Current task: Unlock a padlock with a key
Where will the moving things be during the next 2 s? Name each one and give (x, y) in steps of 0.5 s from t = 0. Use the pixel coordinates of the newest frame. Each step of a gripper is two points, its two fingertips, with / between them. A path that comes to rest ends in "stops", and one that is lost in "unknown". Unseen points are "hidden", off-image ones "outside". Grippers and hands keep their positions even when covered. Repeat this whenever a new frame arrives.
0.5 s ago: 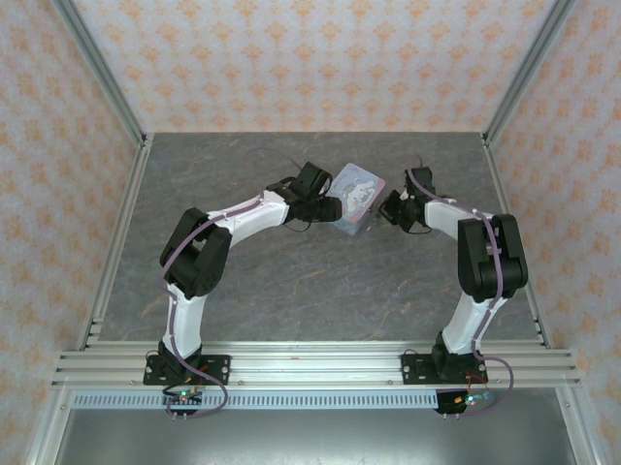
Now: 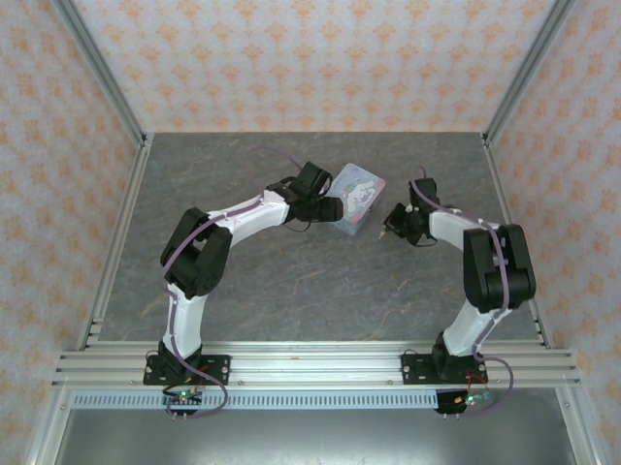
small blue padlock: (389, 225) (400, 248) stops
small metal keys: (382, 233) (391, 252) stops
robot's left gripper: (322, 216)/(340, 216) (305, 234)/(328, 234) (284, 209)/(312, 210) (182, 208)/(221, 205) (174, 223)/(209, 218)
robot's right gripper: (385, 224)/(385, 224) (394, 243)/(404, 250) (406, 218)/(431, 237) (445, 210)/(477, 229) (439, 223)/(473, 235)

